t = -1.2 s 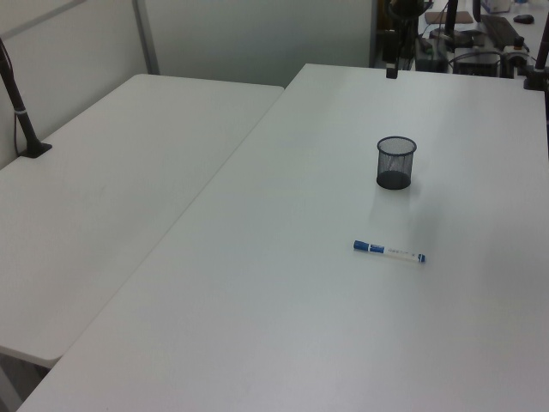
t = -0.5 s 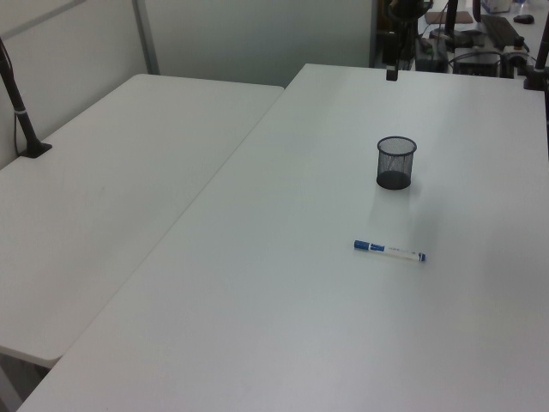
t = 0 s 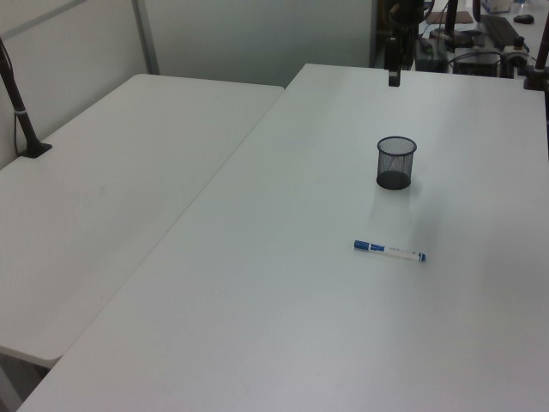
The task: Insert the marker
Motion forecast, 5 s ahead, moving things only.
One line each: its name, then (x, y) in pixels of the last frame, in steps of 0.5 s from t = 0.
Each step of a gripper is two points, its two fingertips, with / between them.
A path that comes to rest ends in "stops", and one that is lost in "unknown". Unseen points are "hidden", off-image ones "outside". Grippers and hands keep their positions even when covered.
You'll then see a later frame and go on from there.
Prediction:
blue and white marker: (389, 251) (389, 251) (389, 251) (389, 251) (389, 251) (380, 235) (375, 177) (378, 113) (380, 113) (382, 127) (388, 144)
gripper: (407, 66)/(395, 85) (411, 104)/(404, 126) (391, 165)/(387, 190) (373, 221)/(367, 243) (371, 246)/(368, 255) (366, 243)/(364, 249) (353, 160)/(350, 164) (366, 104)/(362, 107) (368, 101)/(365, 104) (370, 117)/(367, 120) (371, 131)/(366, 137)

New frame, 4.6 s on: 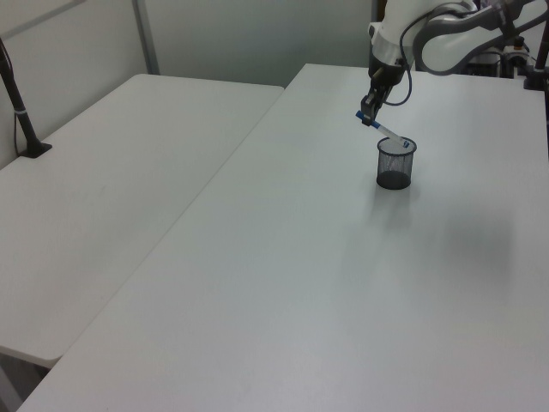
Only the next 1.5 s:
blue and white marker: (383, 130) (389, 147) (393, 156) (393, 157)
gripper: (370, 120)/(367, 123) (372, 129)/(365, 138) (380, 109)/(365, 128) (400, 89)/(389, 112)

